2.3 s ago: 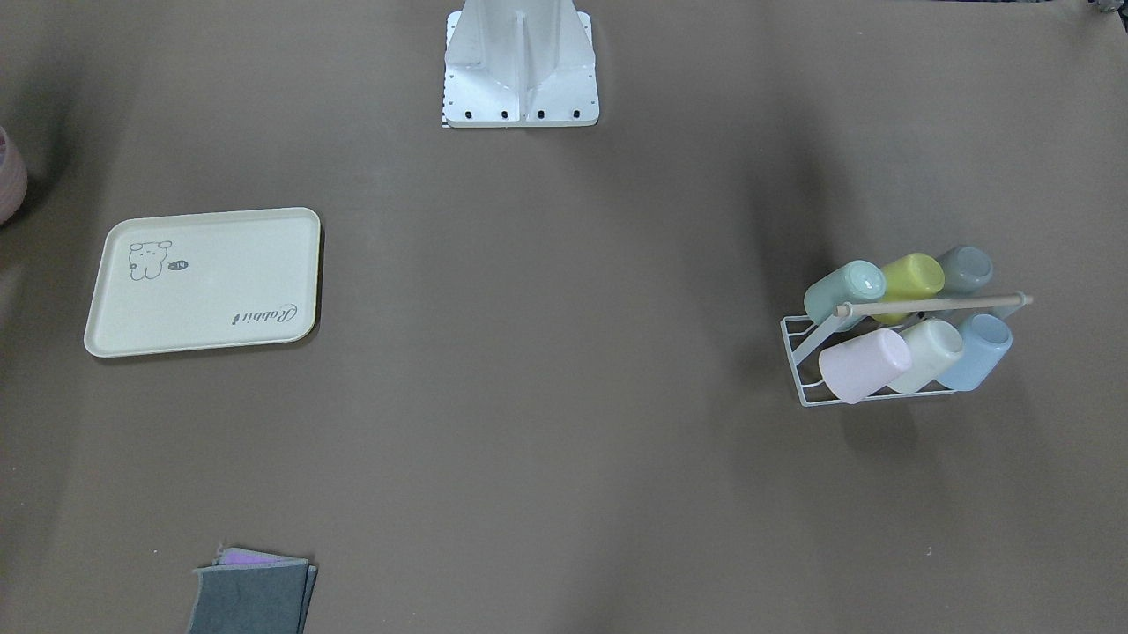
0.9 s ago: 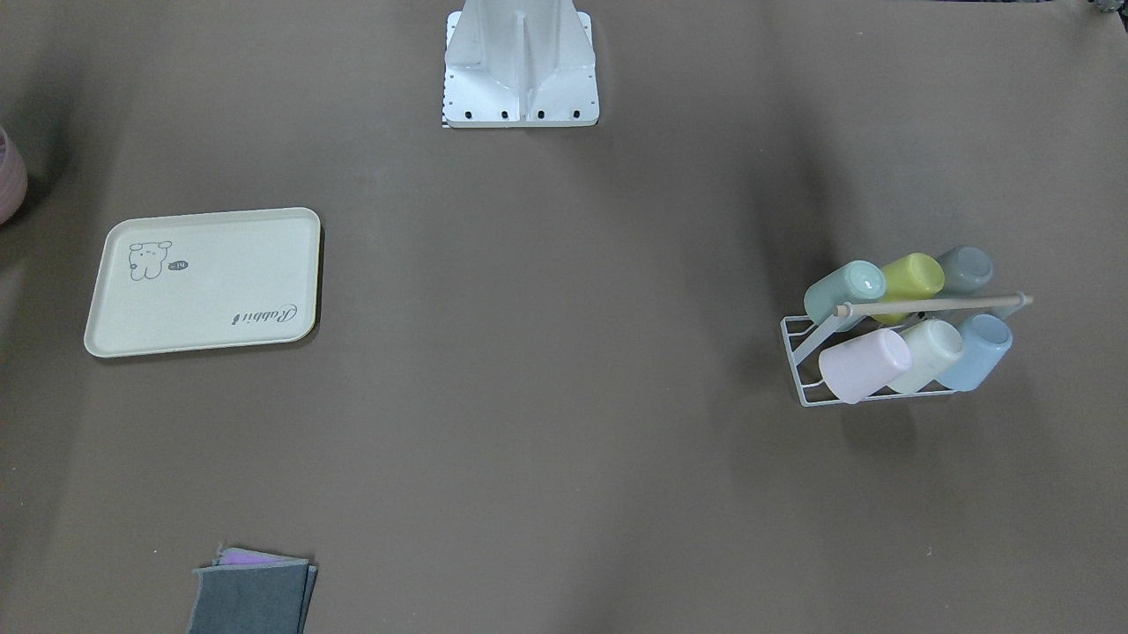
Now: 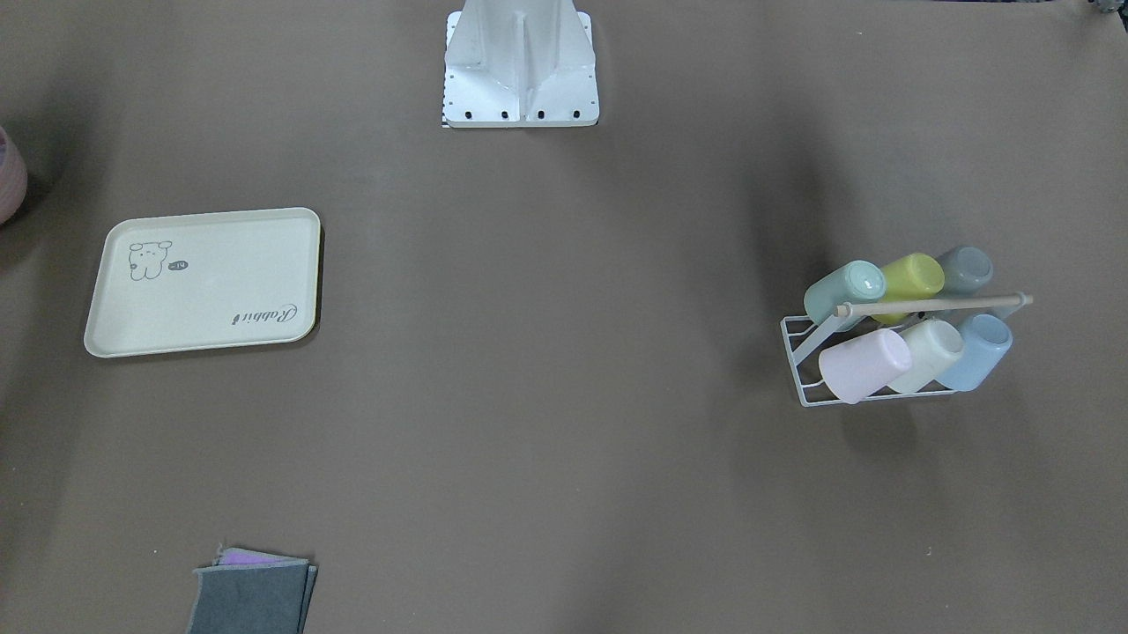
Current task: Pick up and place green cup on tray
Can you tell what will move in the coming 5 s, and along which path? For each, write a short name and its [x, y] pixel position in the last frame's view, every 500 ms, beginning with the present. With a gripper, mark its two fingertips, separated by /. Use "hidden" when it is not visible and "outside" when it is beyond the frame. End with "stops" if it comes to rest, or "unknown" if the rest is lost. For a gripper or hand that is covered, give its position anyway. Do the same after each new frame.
robot's left gripper: outside outside/[1126, 247] outside/[1077, 224] [1038, 182]/[977, 186] [937, 175]/[877, 182] [862, 166]/[802, 176] [814, 165]/[756, 176] [810, 171]/[753, 185] [829, 174]/[770, 188] [842, 172]/[778, 182] [860, 176]/[794, 184]
robot's right gripper: outside outside outside [18, 284]/outside [44, 307]/outside [70, 316]/[6, 312] [92, 317]/[30, 316] [95, 311]/[47, 311] [97, 308]/[65, 309] [107, 305]/[76, 306] [104, 304]/[80, 305]

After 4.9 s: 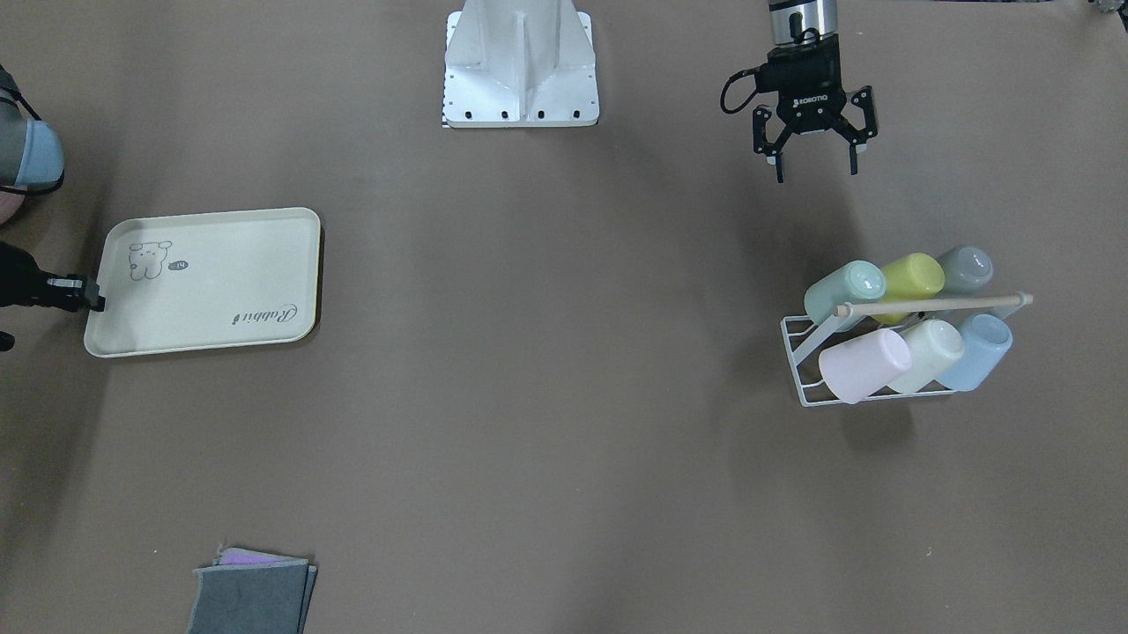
white rabbit tray: [204, 282] [202, 282] [200, 282] [199, 290] [210, 290] [231, 285] [256, 278] [295, 280] [355, 295] [411, 297] [465, 294]
robot's left gripper: [851, 174]/[785, 182] [883, 175]/[827, 187] [827, 163]/[812, 166] [786, 161]/[805, 152] [786, 181]/[822, 167] [793, 196]/[834, 182] [813, 211]/[851, 202] stops
robot's right gripper: [105, 305]/[80, 305] [98, 304]/[87, 305] [100, 305]/[87, 305] [96, 305]/[93, 305] [101, 303]/[98, 304] [124, 297]/[121, 297] [150, 289]/[147, 290] [180, 304]/[177, 305] [243, 319]/[240, 319] [311, 302]/[308, 302] [366, 310]/[363, 310]

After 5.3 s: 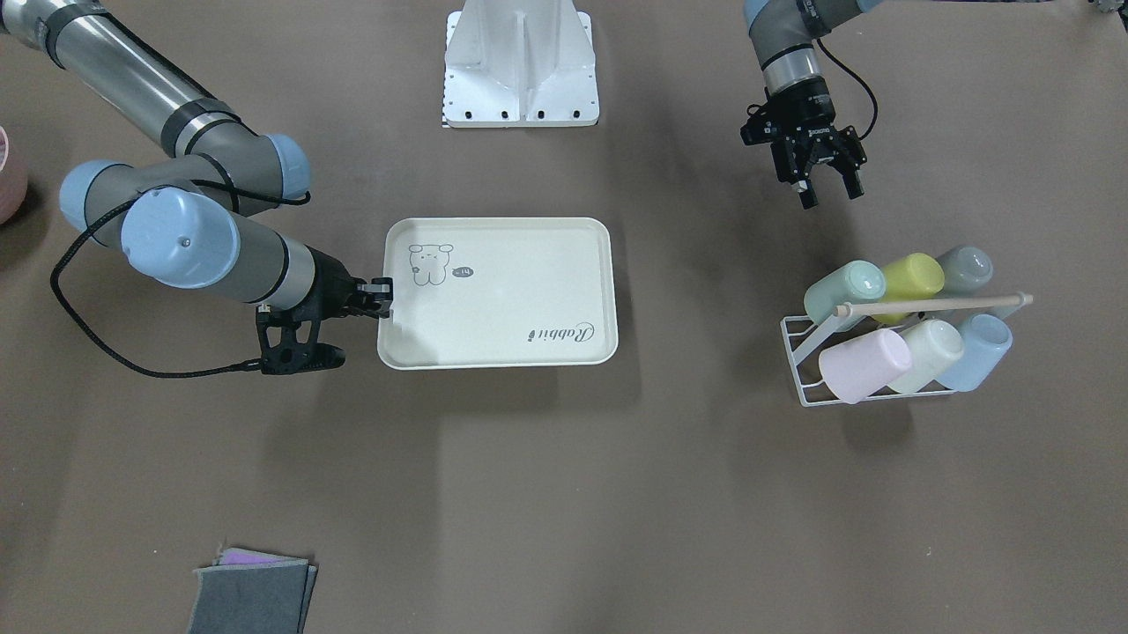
white rabbit tray: [499, 292] [509, 291] [509, 294] [532, 300] [540, 301] stops
robot's left gripper: [814, 208]/[856, 198] [790, 213]/[837, 204] [775, 215]/[826, 207] [782, 229]/[835, 220] [801, 241]/[853, 230] [803, 247]/[857, 236] [796, 257]/[850, 247] [801, 265]/[856, 254] [810, 273]/[864, 261] [812, 281]/[865, 267] [812, 287]/[866, 273]
robot's right gripper: [387, 314]/[384, 315] [403, 312]/[400, 313] [404, 315]/[401, 315] [427, 319]/[424, 320] [442, 320]/[438, 320] [438, 321]/[434, 322] [449, 321]/[418, 325] [428, 332]/[376, 339] [343, 338]/[290, 345] [247, 335]/[194, 342] [99, 325]/[42, 337]

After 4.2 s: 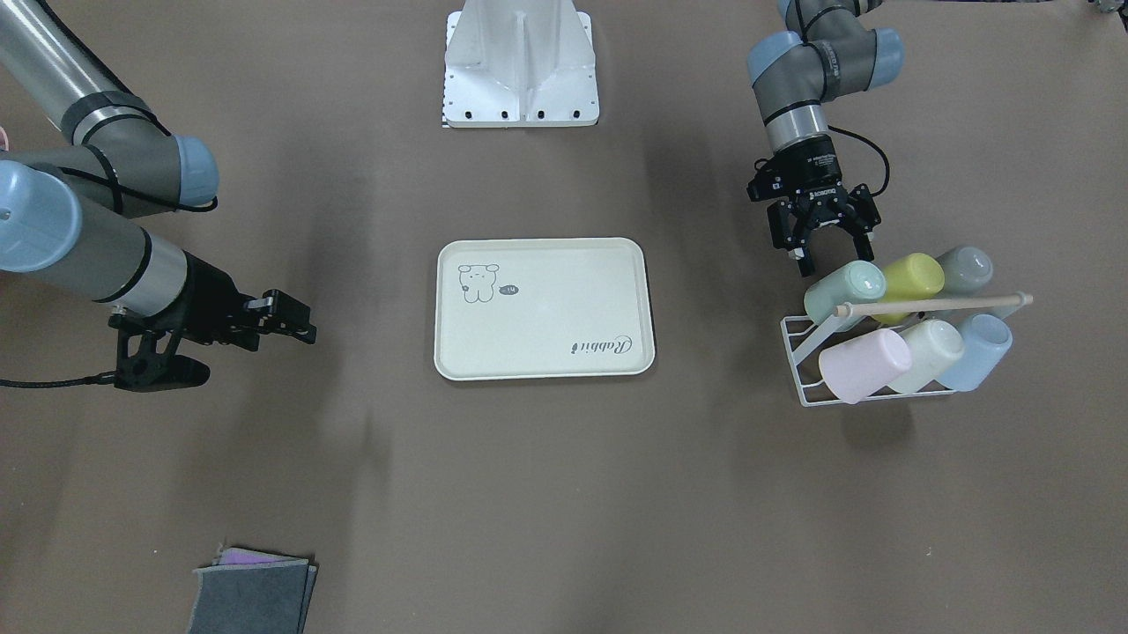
robot's left gripper: [812, 275]/[866, 263] [812, 284]/[866, 270] [808, 289]/[862, 274] [805, 300]/[860, 286] stops
robot's right gripper: [315, 339]/[262, 346] [199, 329]/[146, 337] [61, 322]/[2, 335] outside outside outside outside outside outside outside outside

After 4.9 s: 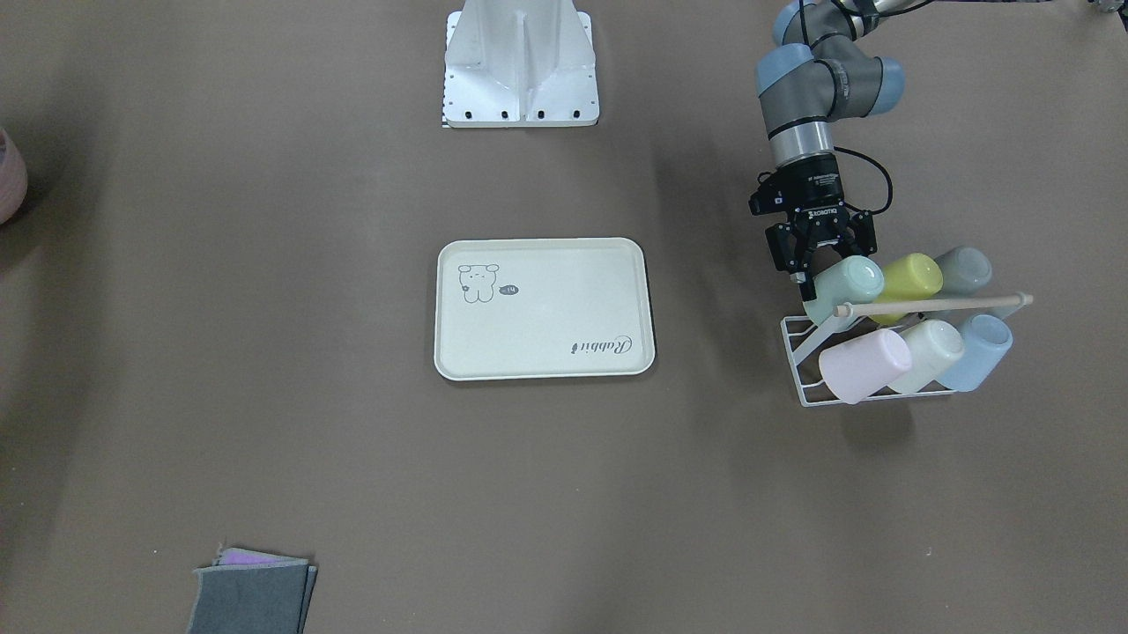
mint green cup: [843, 291] [852, 279] [861, 268] [858, 256] [849, 243] [840, 231] [824, 229] [767, 236] [708, 243] [678, 244] [649, 244]
robot's left gripper: [813, 300]/[857, 292] [812, 292]/[858, 285] [827, 277]/[874, 270] [835, 266]/[882, 259] [843, 245]/[893, 240] [816, 234]/[866, 233] [772, 237]/[812, 242] [736, 246]/[751, 258] [688, 235]/[681, 245] [652, 229]/[633, 231] [627, 234]/[612, 237]

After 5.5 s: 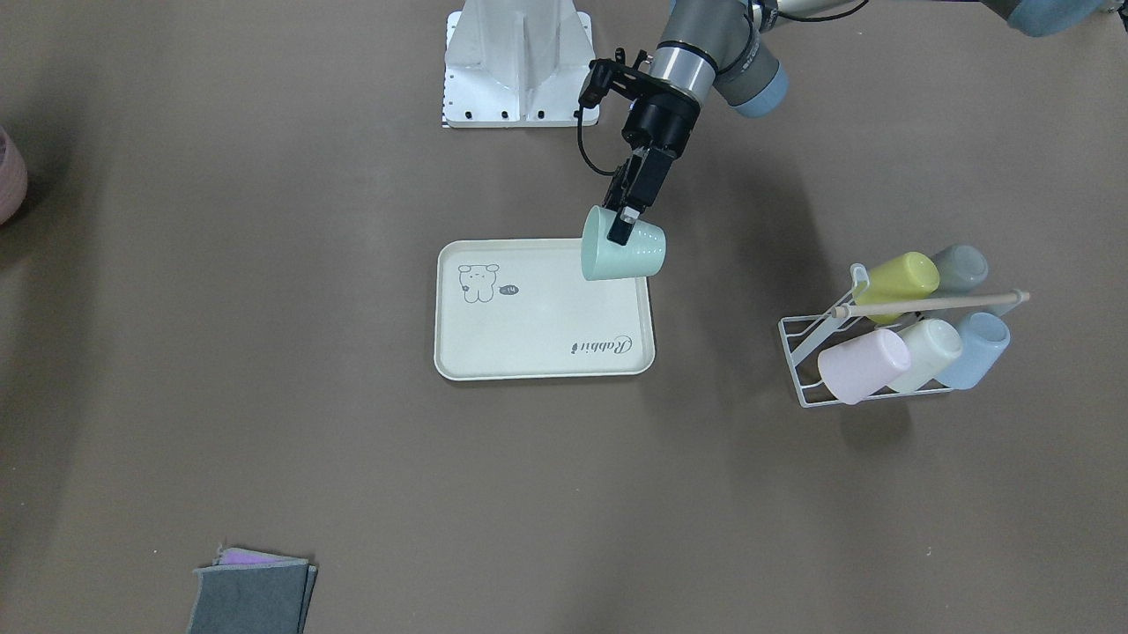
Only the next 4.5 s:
mint green cup: [622, 245] [622, 255] [621, 264] [621, 275] [628, 290] [624, 297] [603, 291] [583, 286] [577, 288] [569, 294]
robot's left gripper: [615, 243]/[603, 245] [608, 249]/[594, 251] [606, 259]/[584, 257] [634, 276]/[597, 271] [659, 298]/[614, 291] [646, 298]/[601, 290] [619, 290]/[575, 282] [597, 284]/[553, 274] [599, 291]/[556, 282] [597, 296]/[555, 288]

